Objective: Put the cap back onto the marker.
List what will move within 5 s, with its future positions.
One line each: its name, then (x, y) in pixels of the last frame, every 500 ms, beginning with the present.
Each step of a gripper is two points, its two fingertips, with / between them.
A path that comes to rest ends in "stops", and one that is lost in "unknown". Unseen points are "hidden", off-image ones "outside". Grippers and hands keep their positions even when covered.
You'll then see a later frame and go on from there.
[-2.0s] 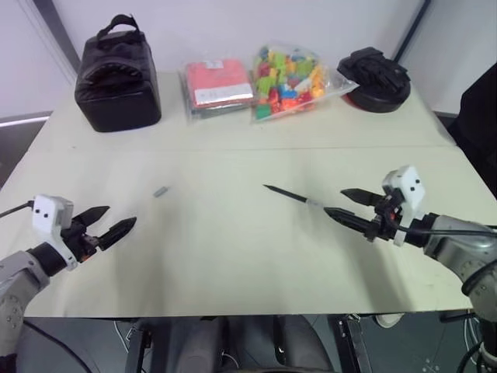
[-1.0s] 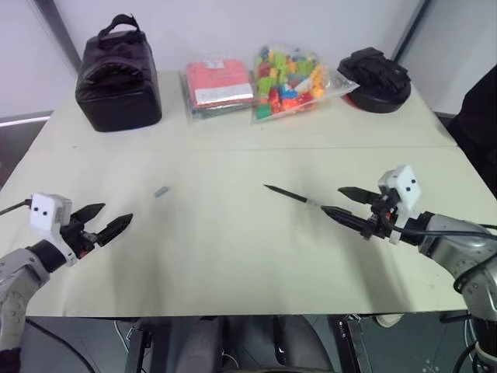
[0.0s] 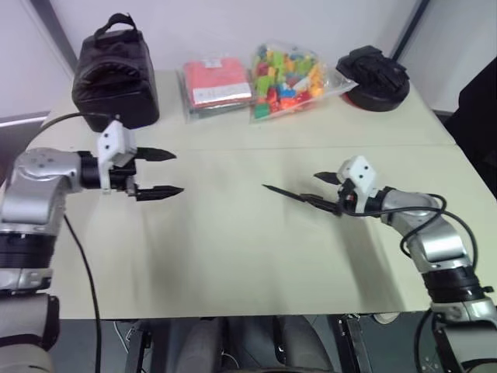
black marker: (296, 197) (296, 197) (295, 196) (294, 196) (295, 190) (297, 185) (300, 186) (303, 185) (305, 185) (308, 183) (308, 180)
translucent gray marker cap: hidden (162, 191) (162, 191) (162, 191) (162, 191) (162, 191) hidden (162, 191) (163, 187) (177, 175) (207, 173)
left gripper: (176, 157)/(184, 189) (187, 164)/(195, 196) (188, 170)/(198, 201) (189, 172)/(200, 201) (158, 163)/(174, 188) (135, 161)/(156, 179) (151, 173)/(170, 191) (157, 182)/(172, 196) (167, 183)/(171, 188) (181, 171)/(184, 177) (211, 170)/(214, 176)
right gripper: (313, 175)/(300, 194) (292, 183)/(282, 202) (282, 181)/(273, 197) (276, 187)/(273, 195) (277, 183)/(274, 189) (279, 176)/(277, 183) (283, 175)/(280, 182) (287, 174)/(284, 180) (289, 174)/(285, 180) stops

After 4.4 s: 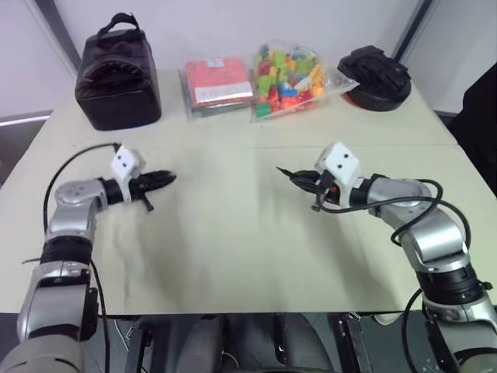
black marker: (308, 183) (308, 181) (308, 178) (307, 176) (303, 175) (305, 174) (309, 172) (311, 178) (315, 181) stops
translucent gray marker cap: (169, 176) (199, 174) (229, 172) (254, 170) (262, 171) (269, 170) (274, 168) (277, 175) (280, 177) (283, 176) (284, 179)
left gripper: (172, 172)/(176, 177) (203, 170)/(206, 177) (234, 168)/(236, 176) (260, 167)/(261, 175) (268, 168)/(269, 176) (275, 167)/(276, 175) (280, 165)/(281, 172) (283, 172)/(283, 180) (287, 174)/(287, 181) (291, 173)/(290, 180) (291, 176)/(291, 184)

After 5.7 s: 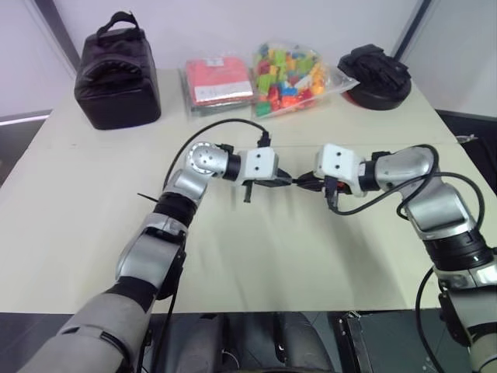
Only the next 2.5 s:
black marker: (317, 183) (317, 178) (324, 182) (354, 194) (382, 197) (369, 214)
translucent gray marker cap: (285, 180) (286, 173) (294, 176) (330, 182) (367, 179) (352, 194)
left gripper: (292, 177)/(291, 184) (302, 171)/(299, 191) (297, 166)/(295, 186) (248, 157)/(253, 173) (208, 159)/(222, 167) (190, 171)/(205, 176)
right gripper: (298, 177)/(297, 185) (298, 171)/(297, 179) (307, 175)/(305, 182) (343, 185)/(340, 191) (382, 184)/(372, 189) (386, 187)/(359, 191)

